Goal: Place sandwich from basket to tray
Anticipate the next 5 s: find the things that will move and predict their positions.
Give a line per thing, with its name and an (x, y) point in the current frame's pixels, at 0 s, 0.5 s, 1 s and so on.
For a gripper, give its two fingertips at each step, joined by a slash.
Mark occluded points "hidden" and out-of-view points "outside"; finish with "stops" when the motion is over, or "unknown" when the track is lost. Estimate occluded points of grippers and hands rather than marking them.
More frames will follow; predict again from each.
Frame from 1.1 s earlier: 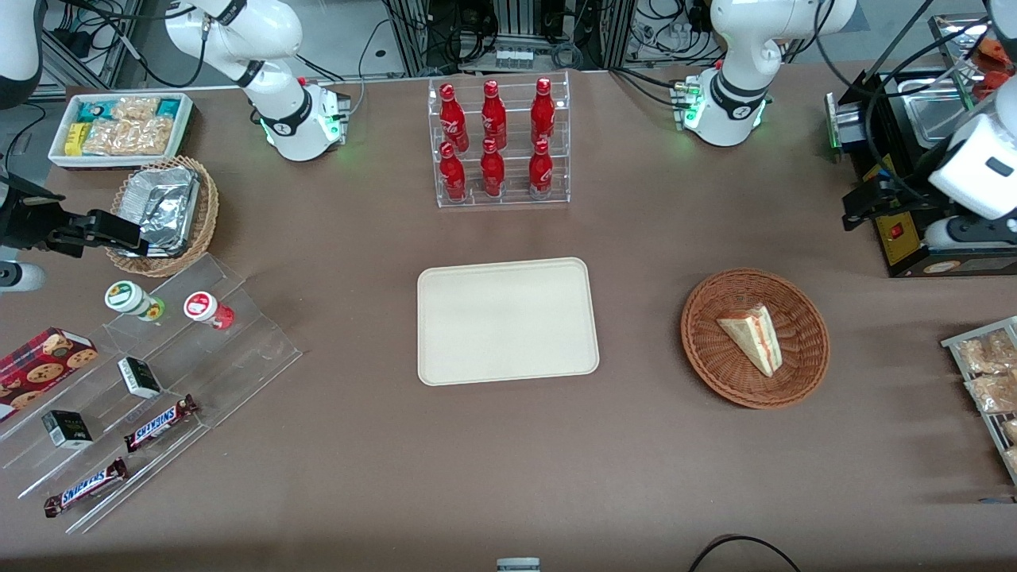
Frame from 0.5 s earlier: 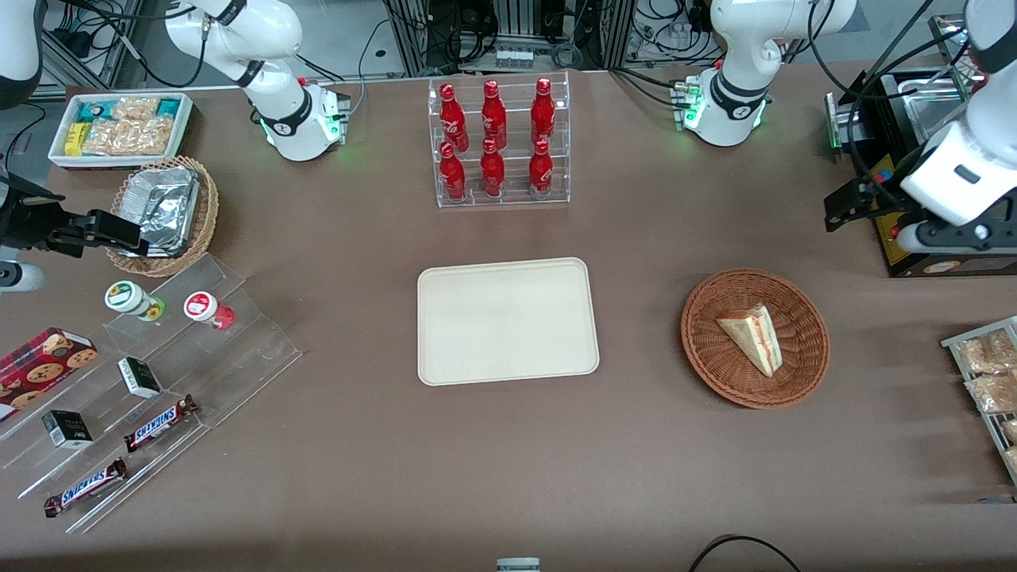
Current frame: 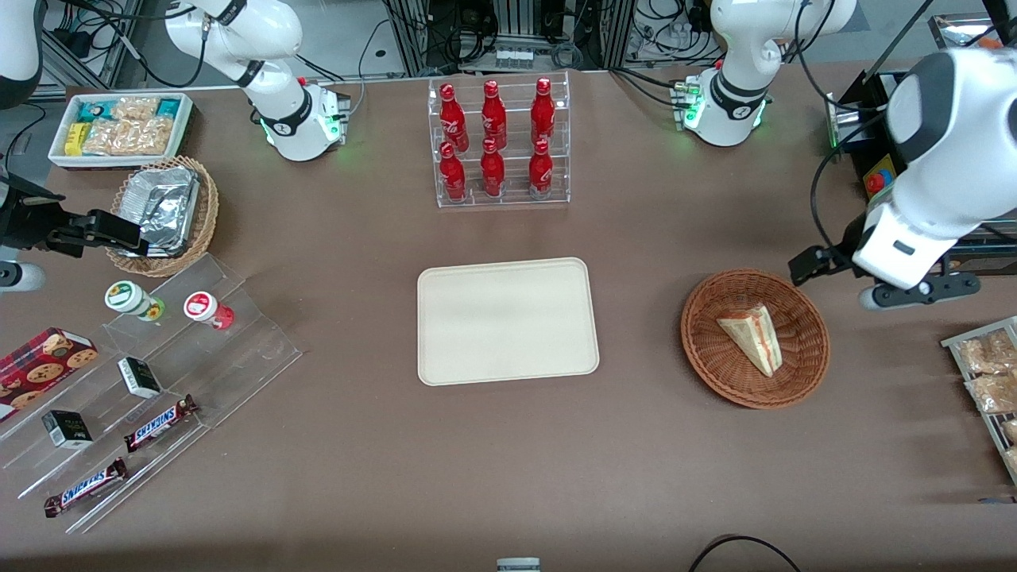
triangular sandwich: (755, 337) (755, 337) (755, 337) (755, 337) (755, 338) (753, 338) (697, 322) (585, 307) (531, 316) (510, 318) (506, 316)
gripper: (796, 282)/(852, 272) (769, 317)/(809, 295) (749, 334)/(783, 311) (741, 333)/(774, 311) (736, 333)/(763, 315) (750, 331)/(758, 326) (692, 299)/(703, 295) (566, 275)/(576, 274) (516, 296)/(526, 296) (502, 295)/(511, 294) (495, 296)/(513, 296)

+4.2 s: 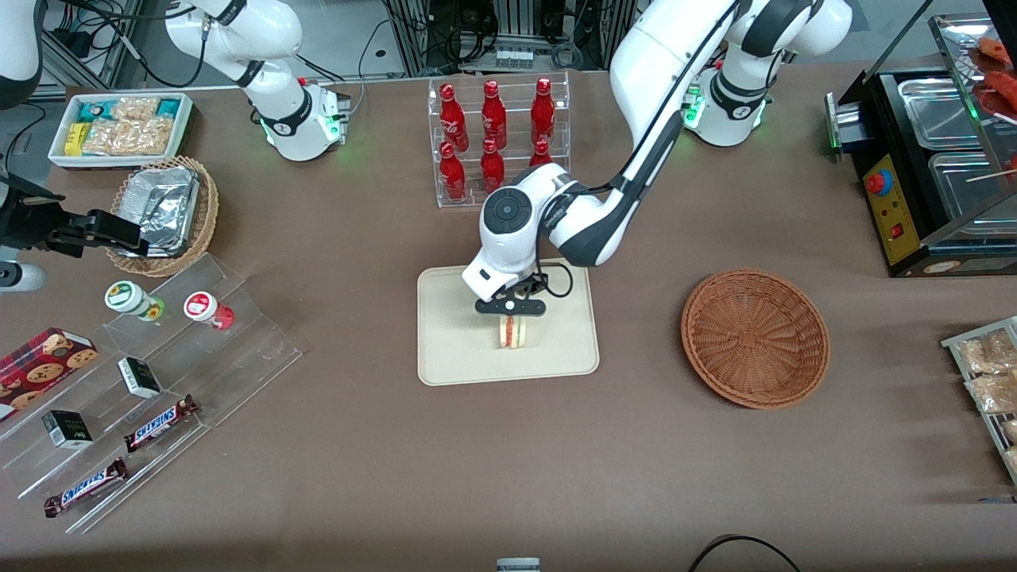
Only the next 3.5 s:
gripper: (509, 297)/(518, 297) (500, 296)/(509, 295) (489, 297)/(517, 295) (501, 295)/(547, 286) (604, 286)/(657, 271) (719, 254)/(780, 247) (803, 206)/(867, 208) (840, 212)/(906, 217)

